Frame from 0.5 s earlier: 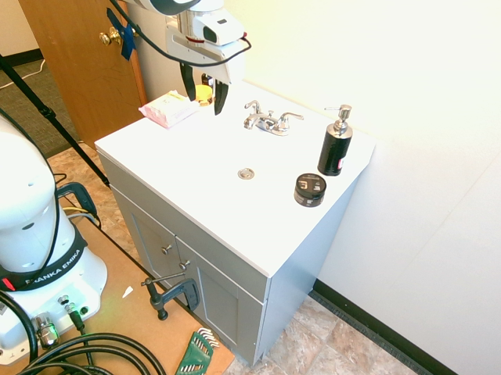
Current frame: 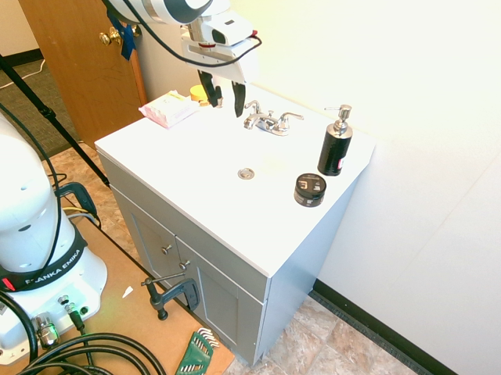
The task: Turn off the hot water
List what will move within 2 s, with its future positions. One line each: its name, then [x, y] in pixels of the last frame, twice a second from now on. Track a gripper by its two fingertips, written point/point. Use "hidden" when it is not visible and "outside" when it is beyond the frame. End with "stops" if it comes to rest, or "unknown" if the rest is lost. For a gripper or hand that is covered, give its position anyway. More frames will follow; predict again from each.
gripper: [239, 113]/[217, 103] [264, 105]/[245, 99] [271, 109]/[254, 104] [262, 110]/[245, 103] [260, 104]/[243, 97]

